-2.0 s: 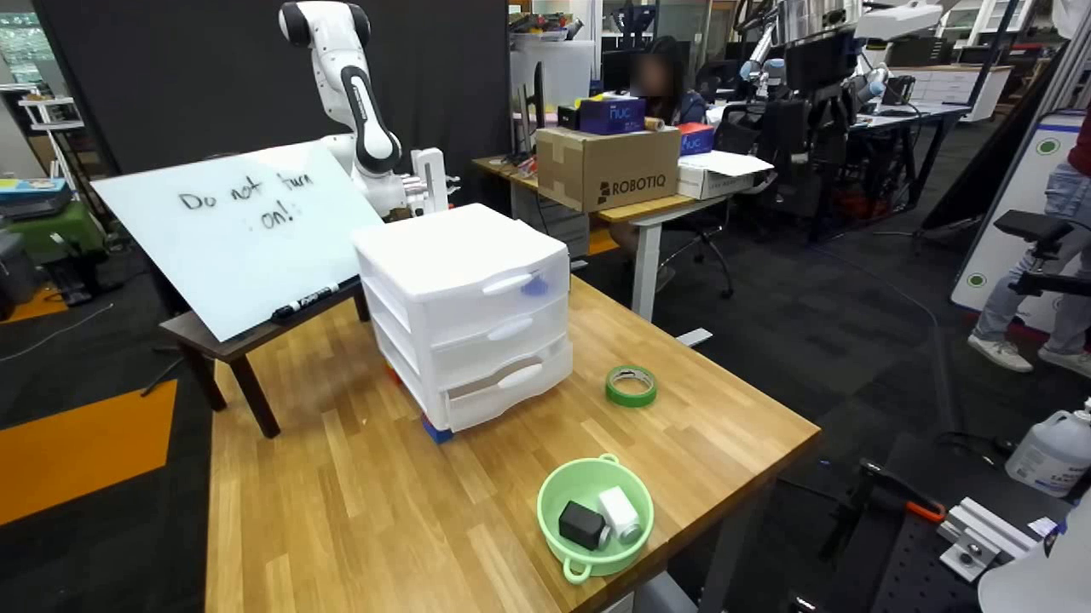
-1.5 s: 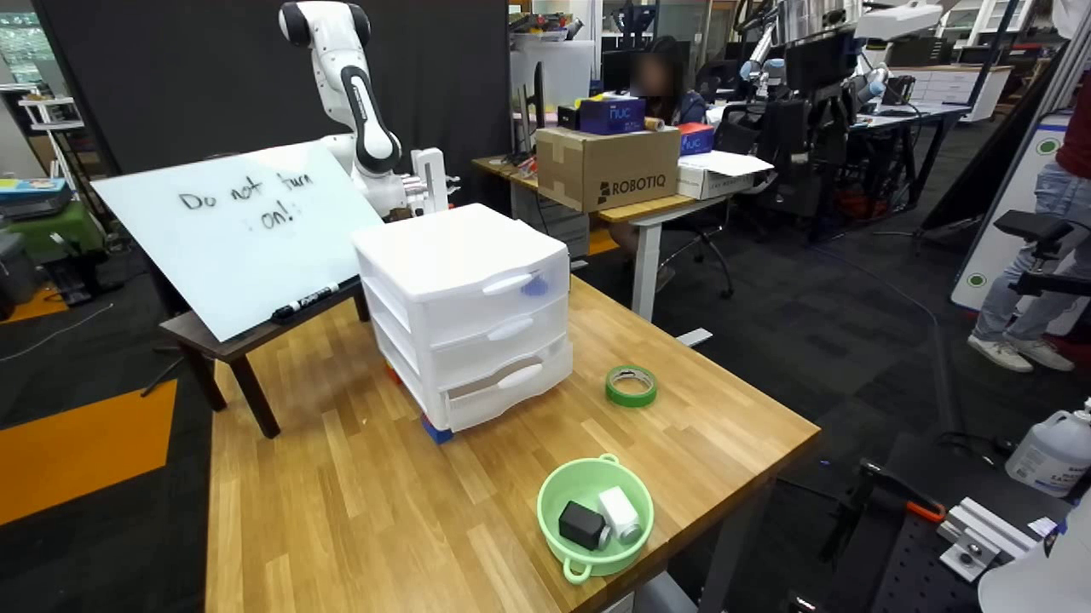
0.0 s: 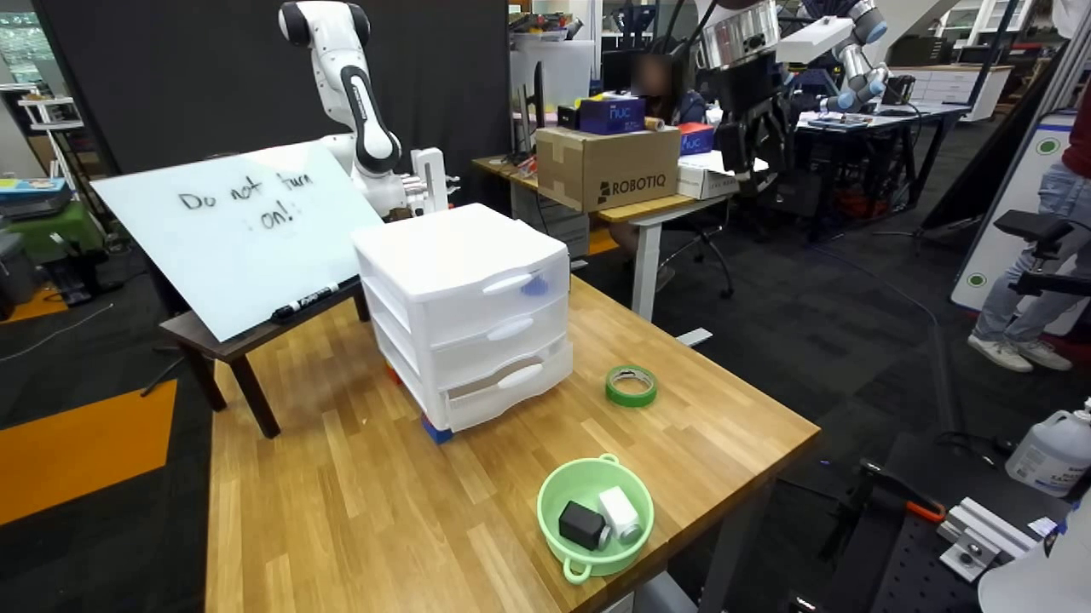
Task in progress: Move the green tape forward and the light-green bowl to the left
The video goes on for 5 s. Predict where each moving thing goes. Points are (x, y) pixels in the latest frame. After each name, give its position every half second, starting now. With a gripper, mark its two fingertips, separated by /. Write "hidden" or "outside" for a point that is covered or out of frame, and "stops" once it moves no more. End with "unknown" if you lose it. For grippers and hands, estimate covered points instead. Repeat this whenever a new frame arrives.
gripper: (775, 170)/(751, 193) (751, 172)/(735, 189) (735, 171)/(728, 185) (735, 171)/(728, 185) (694, 176)/(694, 191) (664, 185)/(666, 200) (664, 184)/(666, 198) (675, 178)/(675, 191) (670, 217)/(670, 229) (668, 245)/(669, 255) (670, 245)/(671, 255)

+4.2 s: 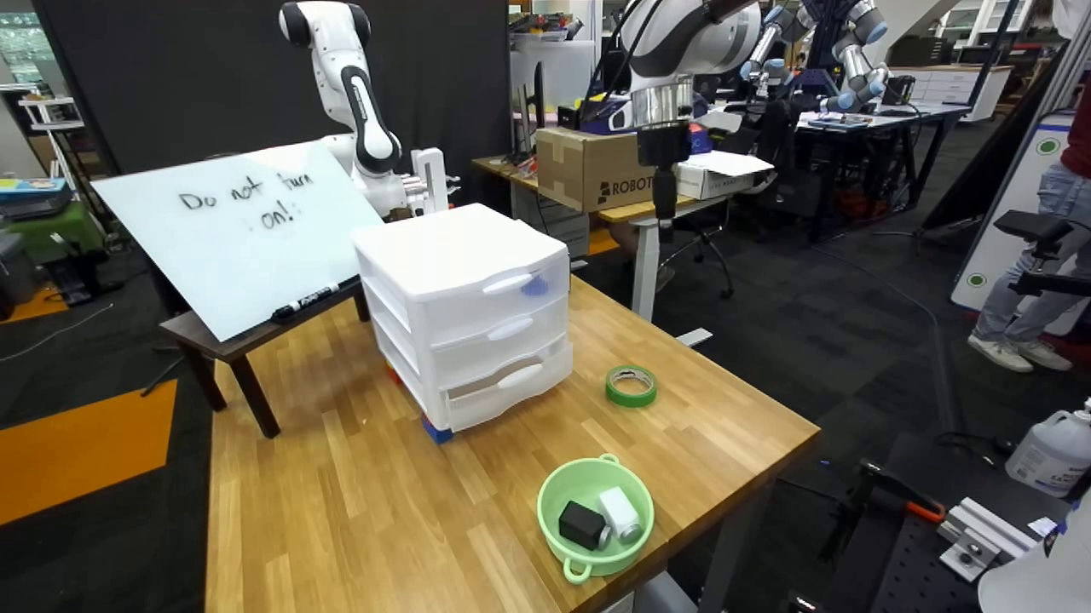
gripper: (666, 232)/(667, 243) (671, 247)/(672, 257) (670, 245)/(672, 255) (675, 235)/(673, 245) (669, 268)/(665, 277) (670, 298)/(665, 306) (669, 298)/(664, 306) (665, 303)/(661, 311) (663, 329)/(659, 337) (661, 352)/(658, 360) (661, 353)/(658, 361)

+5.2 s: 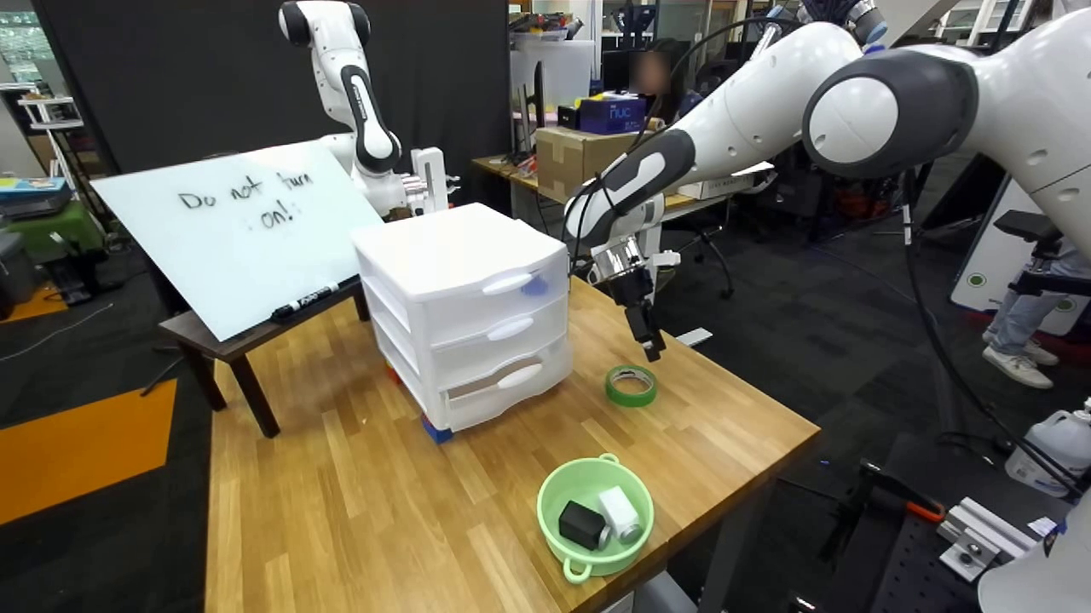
gripper: (661, 351)/(657, 360) (658, 350)/(653, 363) (653, 355)/(644, 372) (646, 353)/(631, 373) (650, 363)/(634, 384) (650, 368)/(636, 388) (651, 368)/(636, 389) (652, 371)/(637, 391) (650, 374)/(640, 389) stops

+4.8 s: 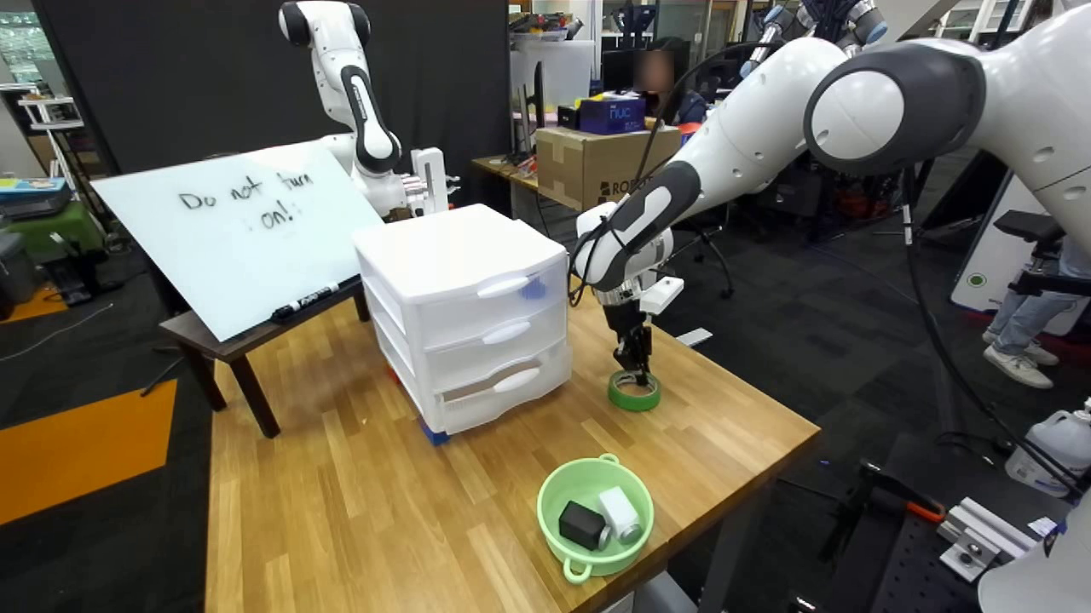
green tape roll: (634, 390) (635, 388) (636, 385) (637, 404) (639, 413) (647, 416) (658, 425) (667, 442) stops
gripper: (646, 379)/(644, 383) (645, 378)/(643, 381) (647, 371)/(644, 375) (646, 391)/(644, 396) (649, 396)/(647, 401) (649, 394)/(648, 399) (669, 408)/(668, 413) (678, 425)/(676, 430) (681, 426)/(674, 443) (678, 409)/(665, 441) (664, 404)/(654, 439)

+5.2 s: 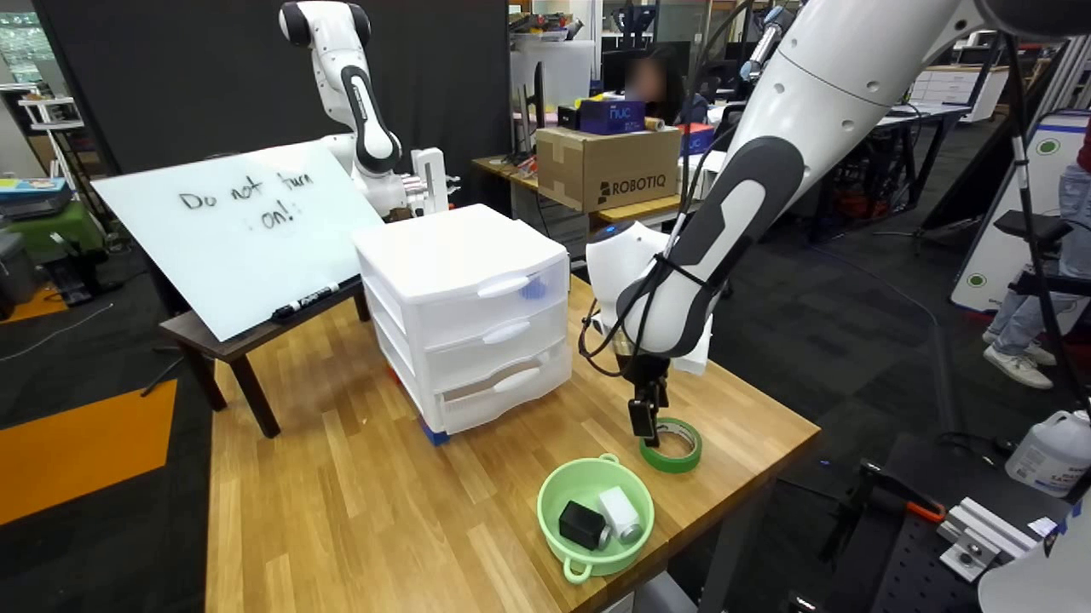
gripper: (660, 406)/(653, 443) (644, 414)/(644, 455) (625, 403)/(630, 448) (618, 413)/(630, 457) (618, 415)/(630, 460) (576, 420)/(585, 466) (568, 429)/(579, 474) (589, 442)/(602, 485) (588, 436)/(603, 477) (581, 436)/(601, 474) (574, 442)/(596, 477)

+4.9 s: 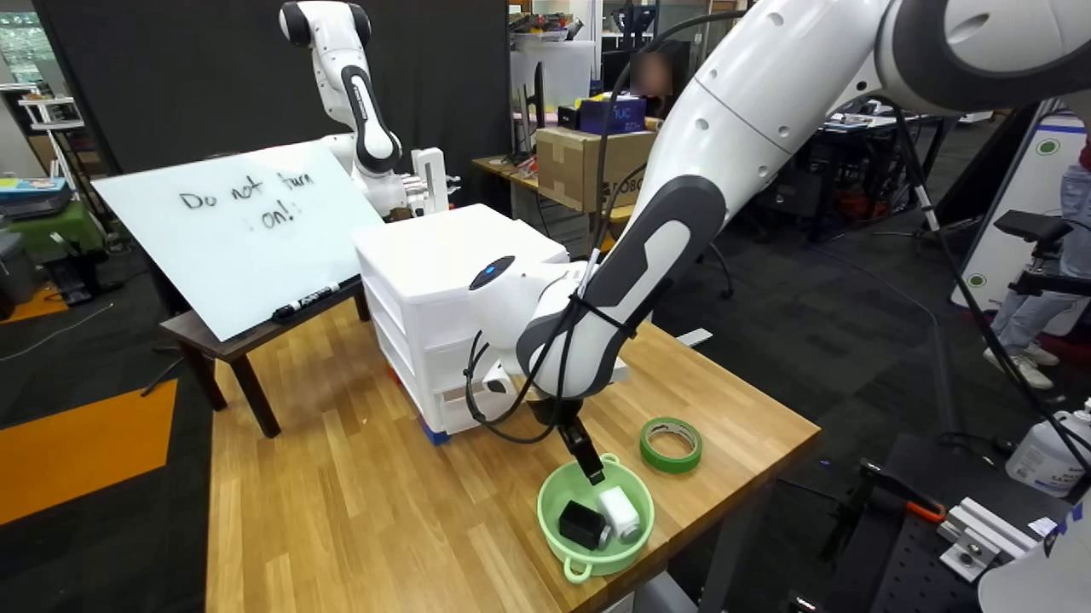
light-green bowl: (595, 516) (595, 513) (596, 505) (599, 504) (603, 504) (599, 500) (594, 494) stops
white charger block: (619, 513) (619, 509) (619, 500) (621, 498) (623, 497) (620, 491) (614, 482) (610, 481) (607, 484) (590, 492) (579, 495)
gripper: (574, 442)/(596, 477) (579, 452)/(593, 472) (584, 458)/(589, 466) (586, 459)/(588, 463) (582, 462)/(585, 466) (580, 460)/(582, 463) (569, 449)/(572, 453) (566, 453)/(568, 456) stops

